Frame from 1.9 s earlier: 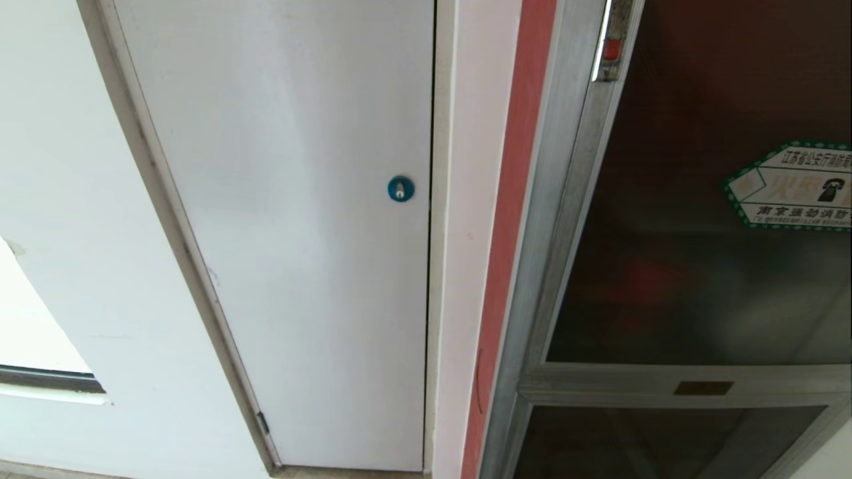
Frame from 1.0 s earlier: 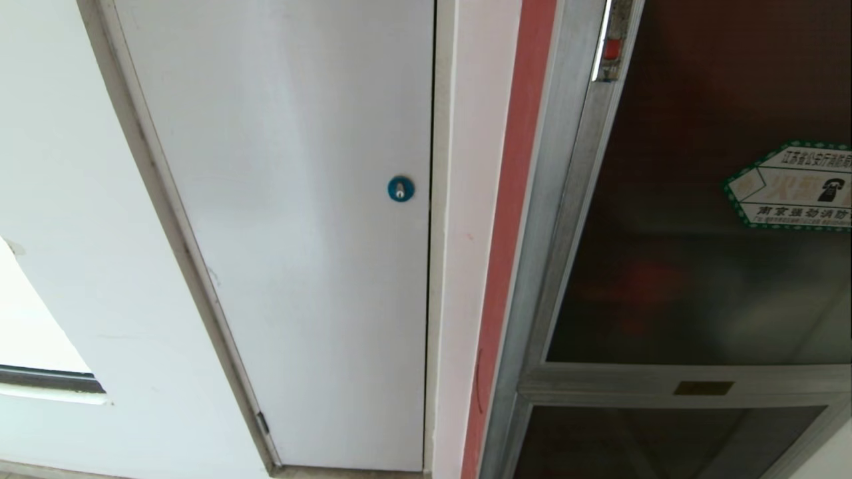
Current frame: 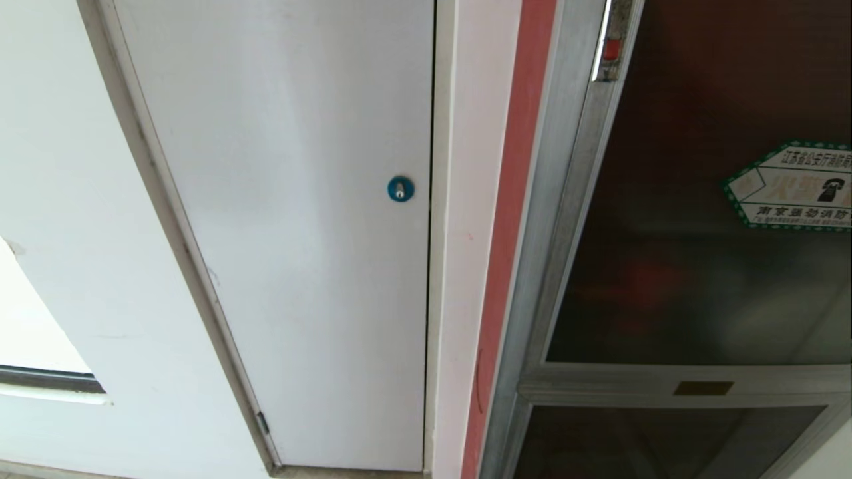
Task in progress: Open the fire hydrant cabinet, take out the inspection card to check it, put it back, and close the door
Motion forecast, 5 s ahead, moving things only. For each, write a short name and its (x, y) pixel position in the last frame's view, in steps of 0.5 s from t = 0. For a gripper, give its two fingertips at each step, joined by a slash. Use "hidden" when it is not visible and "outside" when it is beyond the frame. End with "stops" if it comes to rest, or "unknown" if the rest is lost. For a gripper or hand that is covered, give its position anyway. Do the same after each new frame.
robot's right gripper: outside outside (839, 100)/(839, 100) (746, 17)/(746, 17) (688, 0)/(689, 1) outside (661, 10)/(662, 10) (651, 14)/(652, 14) (649, 16)/(650, 17) (647, 26)/(648, 26) (646, 35)/(647, 35)

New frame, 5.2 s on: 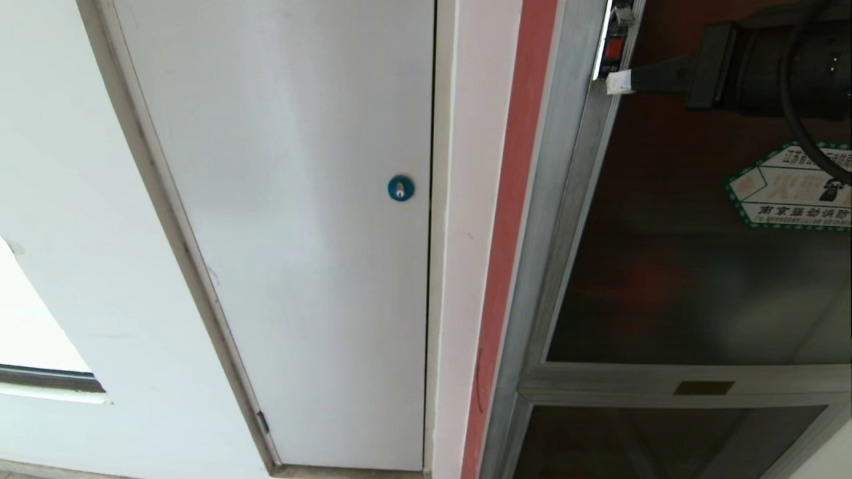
robot's right gripper: (648, 42)/(649, 42) (654, 72)/(655, 72) (643, 71)/(644, 71) (657, 76)/(659, 76) (637, 59)/(683, 56) (626, 32)/(708, 35) (615, 18)/(711, 25) outside/(715, 9) outside outside outside

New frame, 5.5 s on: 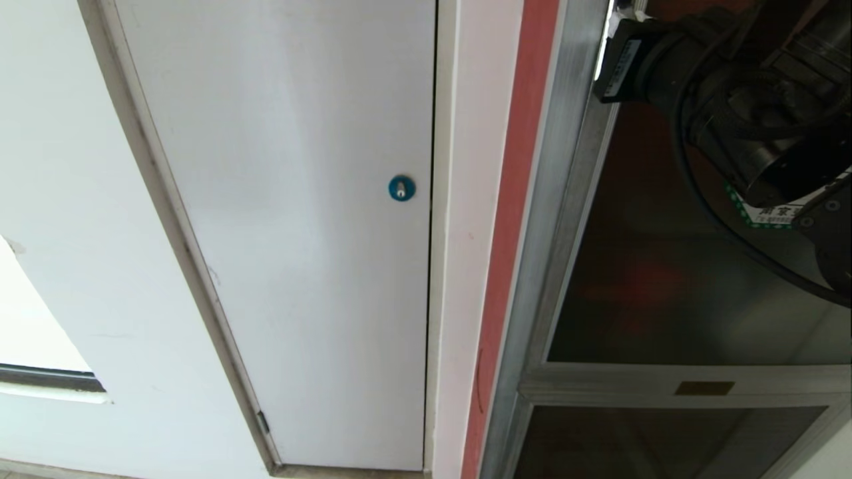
glass cabinet door with metal frame: (706, 200) (706, 200) (707, 201) (709, 203) (713, 207) stops

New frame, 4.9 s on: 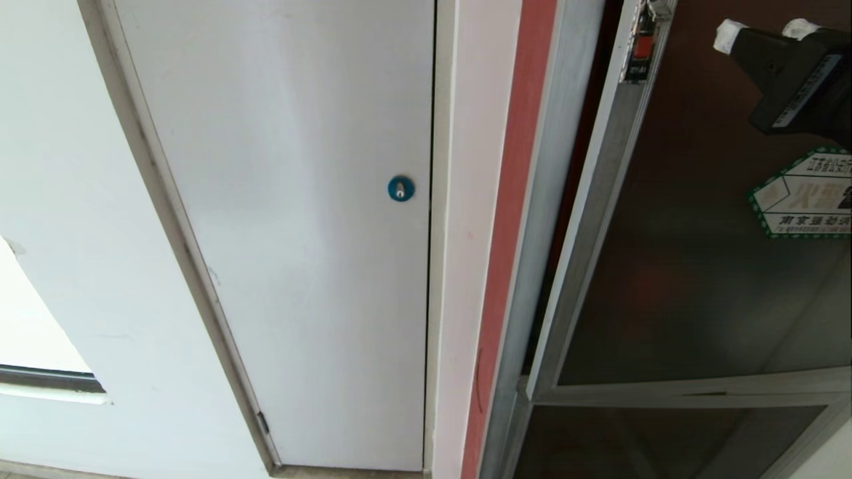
robot's left gripper: outside outside outside outside outside outside outside outside outside outside (86, 445)/(88, 447)

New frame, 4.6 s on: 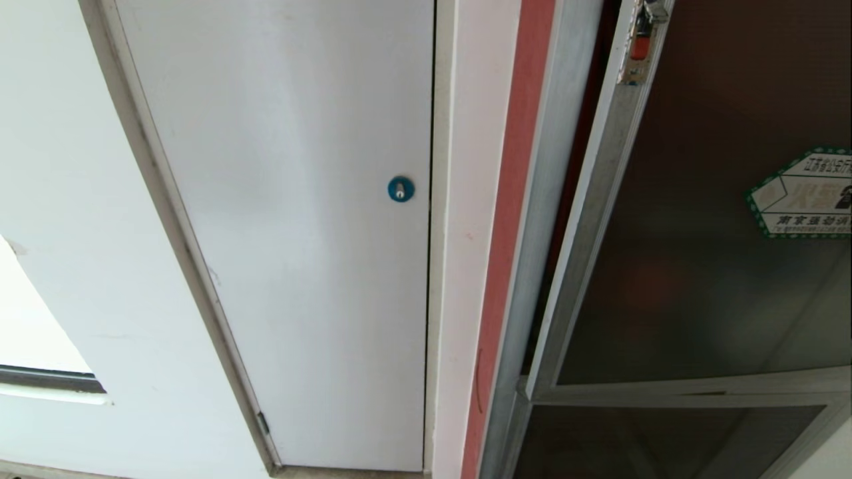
robot's left gripper: outside (97, 438)/(99, 440) (140, 408)/(141, 411) (163, 363)/(165, 365) (186, 314)/(188, 315) (206, 292)/(208, 293) (228, 278)/(230, 279) (259, 272)/(261, 272) (301, 259)/(303, 260) (398, 246)/(400, 246) (492, 231)/(494, 231)

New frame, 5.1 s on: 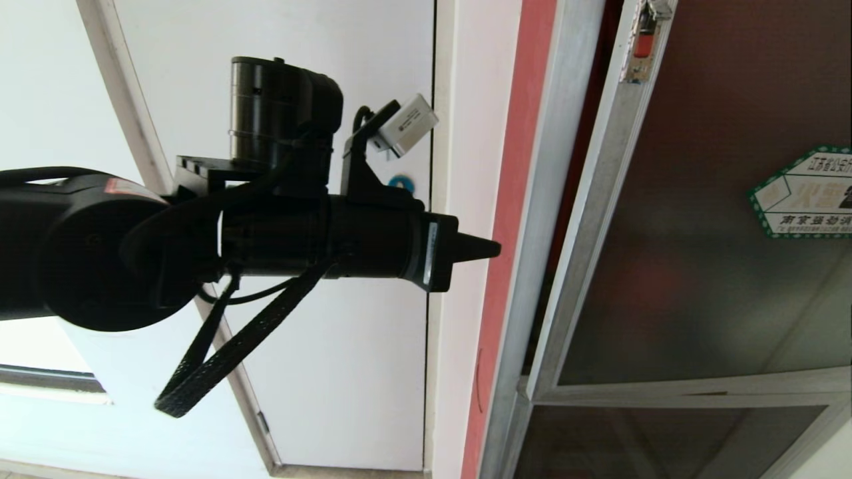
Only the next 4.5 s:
glass cabinet door with metal frame: (716, 210) (716, 210) (716, 210) (716, 210) (716, 210) (720, 214) (730, 224) (751, 262) (781, 330) (820, 434)
robot's left gripper: (508, 228)/(511, 228) (537, 214)/(540, 214) (553, 190)/(556, 191) (569, 170)/(572, 170) (577, 181)/(580, 181) (601, 190)/(604, 190) (634, 201)/(638, 202) (677, 233)/(681, 234) (747, 286)/(752, 288) (837, 349)/(844, 353)

